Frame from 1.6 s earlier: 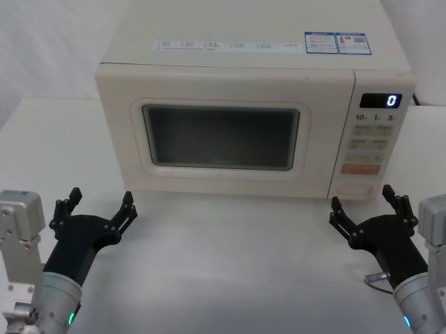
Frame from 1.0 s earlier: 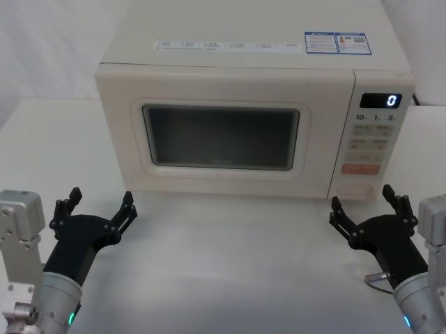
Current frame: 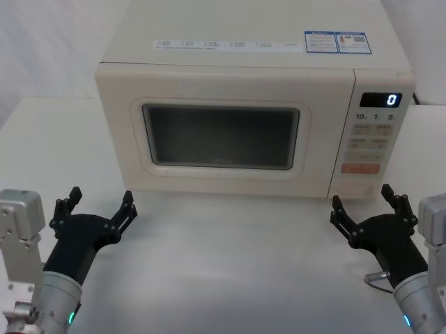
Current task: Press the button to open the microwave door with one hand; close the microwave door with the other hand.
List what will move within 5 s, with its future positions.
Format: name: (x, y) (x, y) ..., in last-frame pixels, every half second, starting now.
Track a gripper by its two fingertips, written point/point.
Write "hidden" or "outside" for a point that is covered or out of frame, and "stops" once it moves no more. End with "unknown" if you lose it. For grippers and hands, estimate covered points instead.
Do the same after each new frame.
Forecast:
right gripper: (337, 197)/(385, 186) (346, 196)/(377, 189) (356, 195)/(369, 192) (360, 193)/(365, 191) (354, 198)/(360, 198) (349, 202)/(354, 201) (341, 204)/(346, 203) (344, 197)/(349, 196) (354, 190)/(360, 189) stops

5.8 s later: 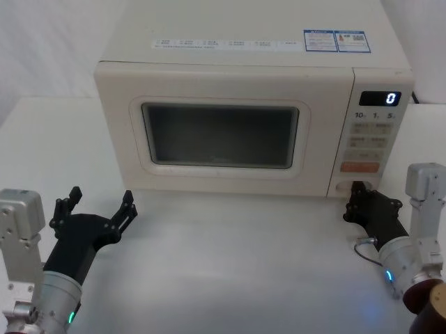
cream microwave door with window: (225, 130) (220, 154) (174, 180) (138, 201) stops
right gripper: (355, 182)/(360, 182) (352, 182)/(357, 181) (354, 182)/(359, 182) (358, 185)/(363, 185) (368, 196)/(373, 196) (394, 188)/(397, 187) (420, 180)/(422, 179) (445, 172)/(445, 171) (438, 171)/(445, 168) (429, 172)/(445, 168) (425, 175)/(445, 170)

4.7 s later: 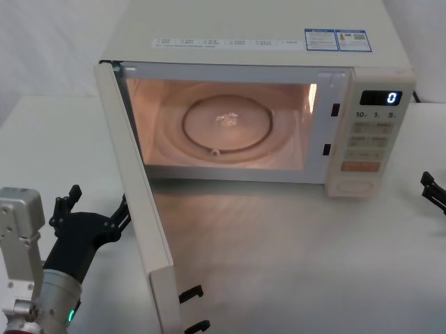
left gripper: (77, 186)/(128, 191) (77, 189)/(128, 193) (77, 189)/(128, 193) (77, 189)/(128, 193) (78, 189)/(127, 193) (83, 187)/(122, 190) (89, 188)/(117, 190) (95, 191)/(112, 192) (101, 194)/(108, 195) (83, 203)/(88, 204) (66, 197)/(72, 199)

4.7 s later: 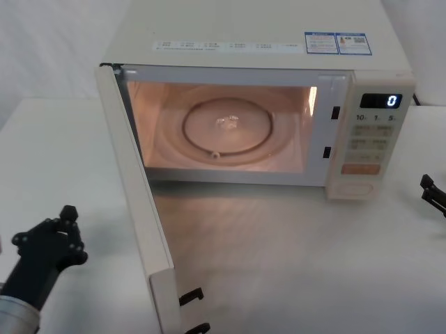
cream microwave door with window: (139, 202) (139, 202) (139, 202) (155, 200) (195, 186) (216, 168) (219, 159) (222, 150) (223, 141) (225, 133) (225, 130)
left gripper: (68, 207)/(73, 208) (66, 191)/(72, 193) (66, 181)/(72, 184) (129, 183)/(134, 187) (196, 181)/(200, 185) (263, 172)/(268, 176) (279, 151)/(283, 155) (295, 131)/(300, 135) (315, 113)/(319, 117) (318, 99)/(323, 103) (318, 89)/(323, 93)

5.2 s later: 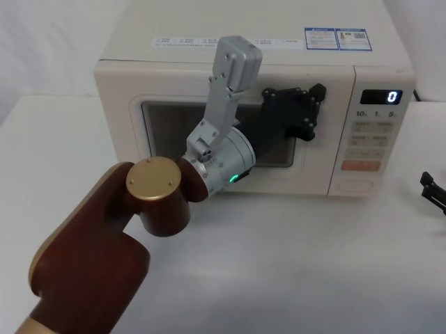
left gripper: (319, 85)/(324, 89) (322, 99)/(327, 103) (294, 128)/(299, 132) (231, 144)/(236, 147) (161, 156)/(167, 158) (92, 167)/(98, 168) (80, 184)/(85, 184) (86, 186)/(92, 187) (86, 186)/(96, 186) (77, 184)/(106, 185) (69, 183)/(114, 185)

